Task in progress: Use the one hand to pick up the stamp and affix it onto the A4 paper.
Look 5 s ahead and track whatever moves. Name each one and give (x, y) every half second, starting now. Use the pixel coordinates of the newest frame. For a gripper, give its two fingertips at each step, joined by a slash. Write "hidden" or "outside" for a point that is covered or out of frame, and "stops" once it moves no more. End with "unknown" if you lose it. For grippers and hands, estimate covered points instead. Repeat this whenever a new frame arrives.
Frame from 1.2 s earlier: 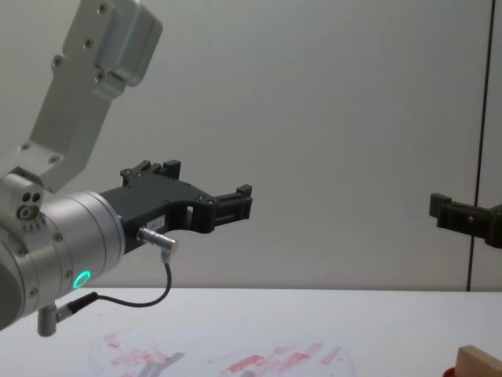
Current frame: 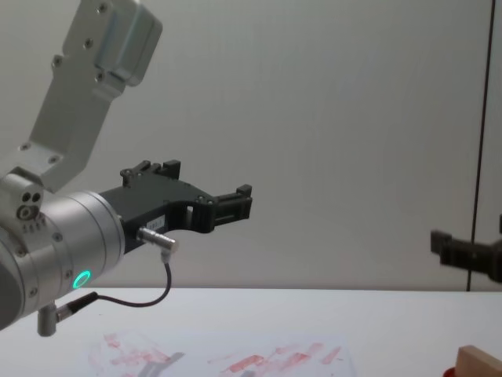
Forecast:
wooden block stamp: (484, 370) (484, 370) (484, 370) (484, 370) (484, 367) (472, 362) (416, 351) (355, 358) (321, 370) hidden hidden
right gripper: (437, 242)/(500, 224) (445, 285)/(500, 269) (453, 328)/(500, 314) (461, 371)/(500, 359) (468, 364)/(495, 354) (462, 356)/(479, 348) (408, 345)/(425, 335) (347, 355)/(363, 343) (317, 371)/(332, 364) outside outside

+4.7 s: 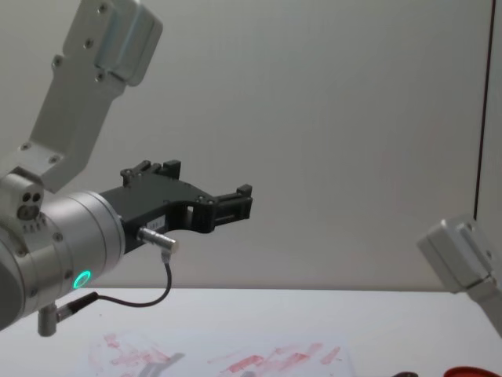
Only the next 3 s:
wooden block stamp: hidden hidden hidden (404, 313) (444, 337) (476, 359) (484, 367)
right gripper: outside outside outside (395, 306)/(411, 297) (433, 330)/(450, 320) (462, 352)/(480, 342) (470, 362)/(490, 351)

